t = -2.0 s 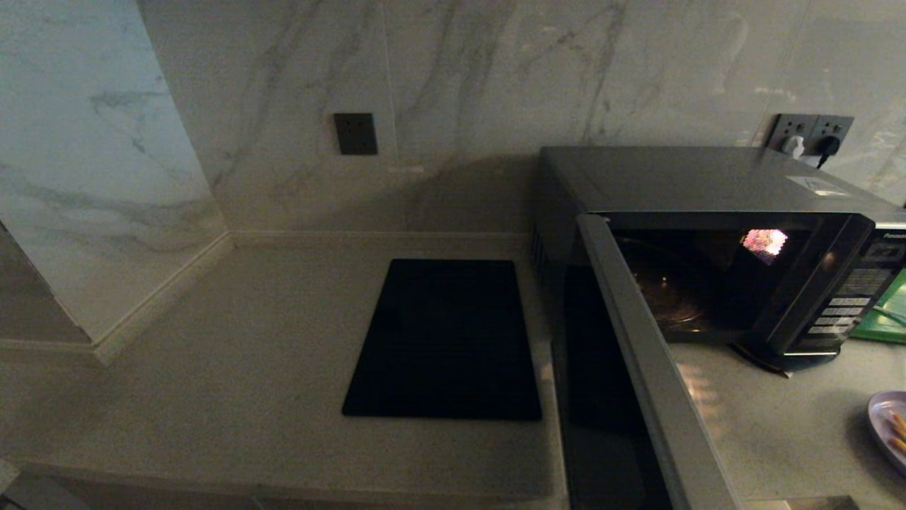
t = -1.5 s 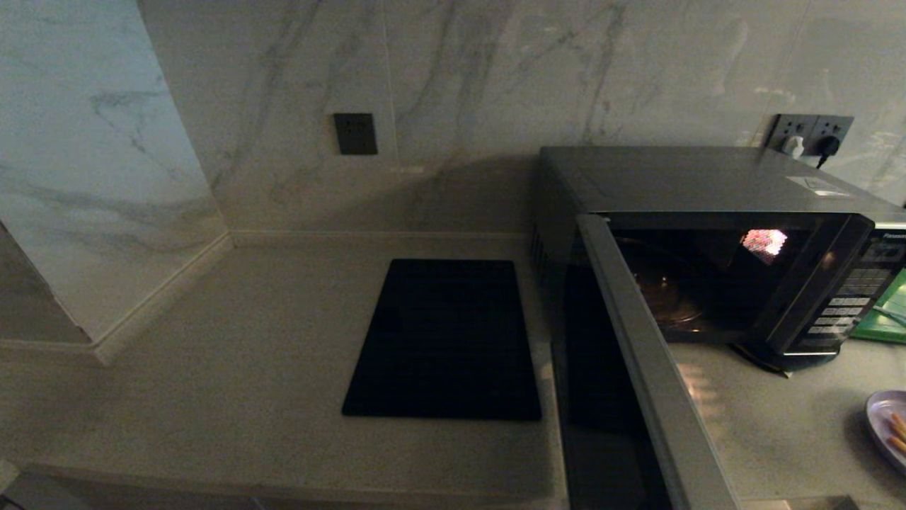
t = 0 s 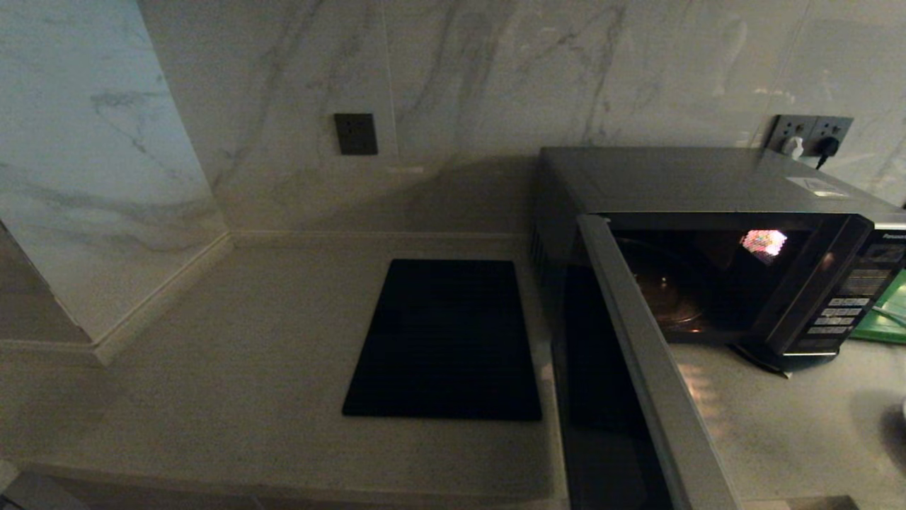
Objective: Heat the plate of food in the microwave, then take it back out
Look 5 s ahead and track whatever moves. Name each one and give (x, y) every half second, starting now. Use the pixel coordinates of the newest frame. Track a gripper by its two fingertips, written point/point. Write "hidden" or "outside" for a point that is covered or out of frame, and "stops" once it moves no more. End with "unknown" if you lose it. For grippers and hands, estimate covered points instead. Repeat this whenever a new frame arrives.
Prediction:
purple plate of fries: (905, 412) (902, 415) (901, 413) (899, 414) (899, 414) (899, 414) (900, 411) (900, 409) (900, 397) (894, 389) (885, 381)

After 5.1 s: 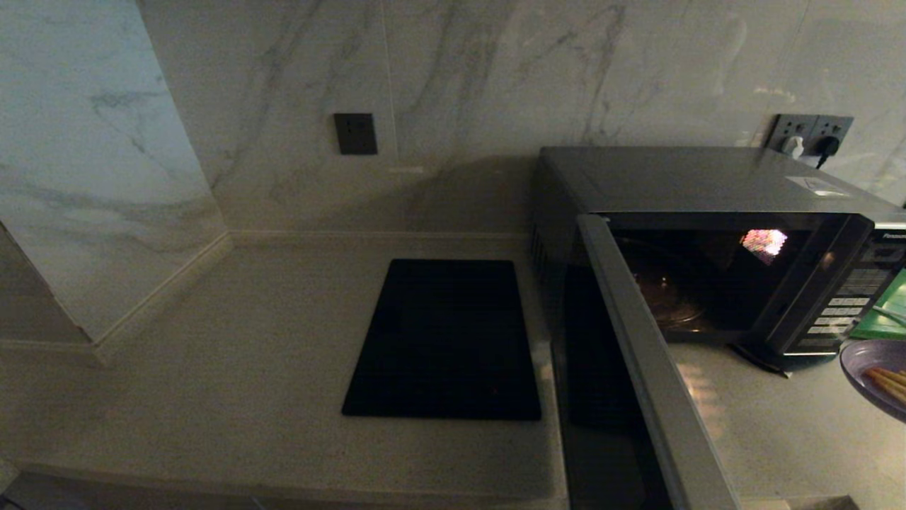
purple plate of fries: (883, 380) (865, 379) (842, 375) (811, 354) (784, 319) (763, 314) (748, 313) (743, 313) (728, 299) (701, 294) (680, 300)
robot's right gripper: outside outside outside (891, 402)/(893, 404) (844, 366)/(846, 369) (817, 358)/(819, 360) (804, 353)/(806, 355) (798, 352)/(800, 354) (773, 332)/(775, 333) (732, 332)/(733, 333) (717, 335)/(718, 337)

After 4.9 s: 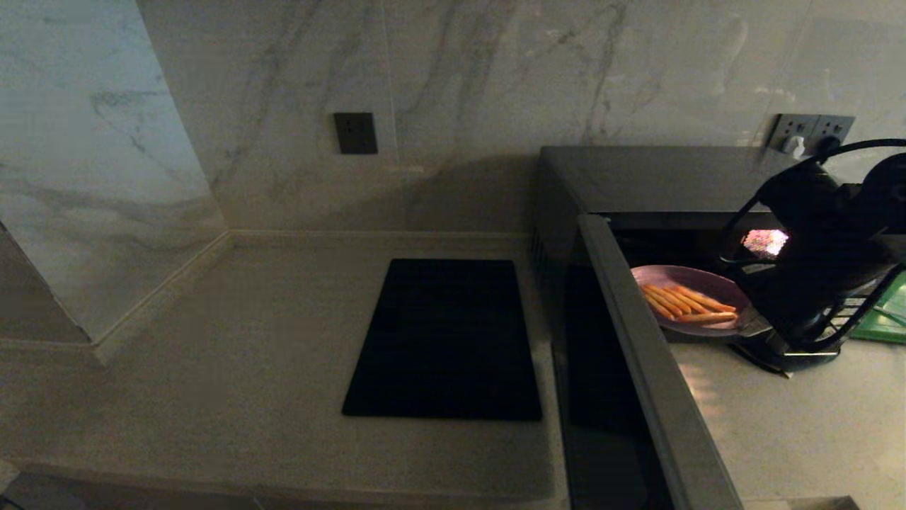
purple plate of fries: (682, 300) (673, 297) (664, 294) (658, 293) stops
robot's right gripper: (720, 334)/(721, 336) (709, 332)/(710, 334) (697, 323)/(699, 325) (689, 324)/(690, 325) (687, 328)/(688, 329) (682, 330)/(683, 332) (680, 330)/(681, 332) (679, 330)/(680, 331) (678, 329)/(679, 330) (676, 328)/(680, 333) (665, 315)/(691, 347)

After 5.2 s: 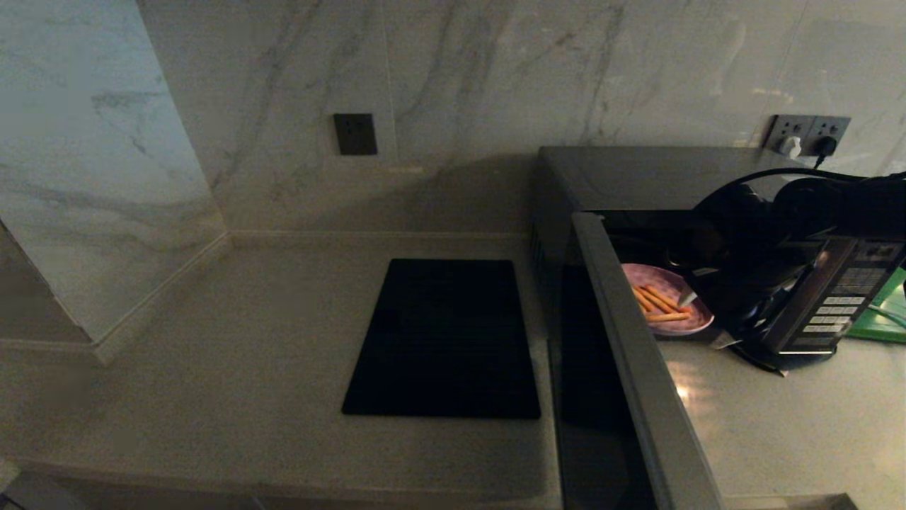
robot's right gripper: (664, 311)/(695, 348) (672, 300)/(708, 345) (692, 305)/(734, 355) (736, 321)/(765, 354) (797, 379)/(799, 380) (870, 405)/(873, 407) (884, 370)/(887, 371) (858, 281)/(860, 282) (807, 245)/(810, 247) (747, 305)/(749, 306) (689, 351)/(691, 351)

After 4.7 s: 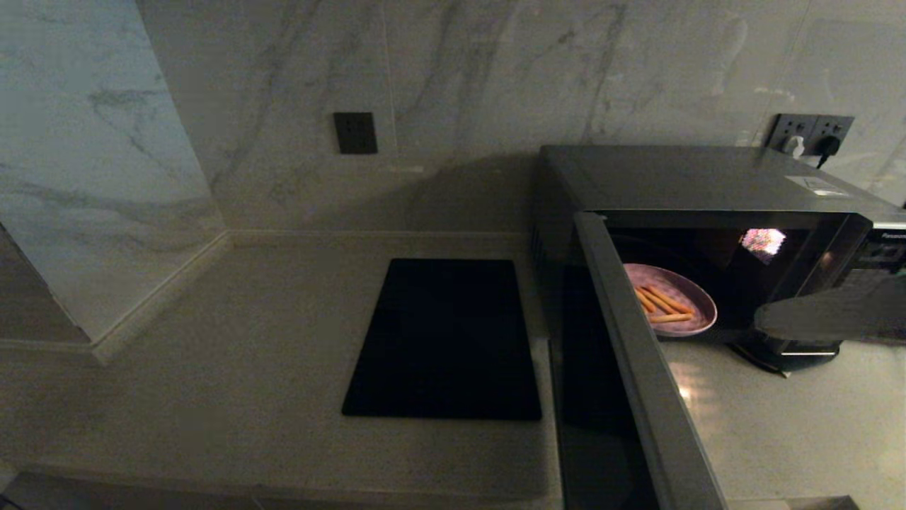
microwave door with silver trim: (621, 385) (621, 385) (621, 385) (621, 385) (628, 385) (642, 385) (660, 385) (679, 382) (701, 376) (719, 368) (730, 353)
robot's right gripper: (735, 326)/(737, 326) (651, 363)/(653, 363) (581, 407)/(584, 407) (580, 415)/(583, 415) (596, 404)/(599, 404) (616, 395)/(620, 395) (648, 388)/(651, 388) (678, 367)/(681, 368) (713, 352)/(716, 353) (745, 340)/(748, 341) (775, 323)/(778, 324)

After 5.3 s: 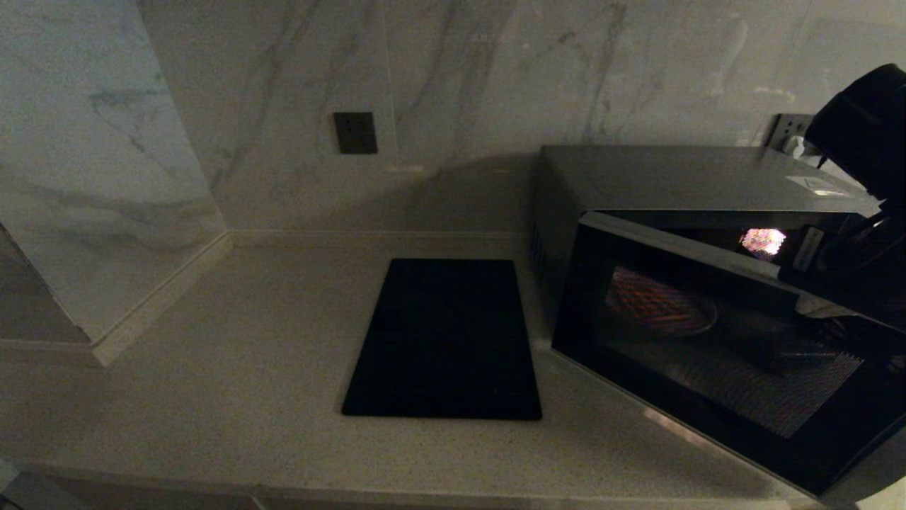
microwave door with silver trim: (735, 344) (732, 326) (729, 309) (723, 301) (718, 294) (716, 290) stops
robot's right gripper: (784, 314)/(786, 316) (786, 300)/(789, 302) (779, 275)/(781, 277) (773, 260)/(775, 261) (768, 254)/(770, 255) (763, 248)/(764, 250) (758, 247)/(759, 248) (753, 241)/(754, 243) (760, 244)/(761, 245) (834, 260)/(836, 262) outside

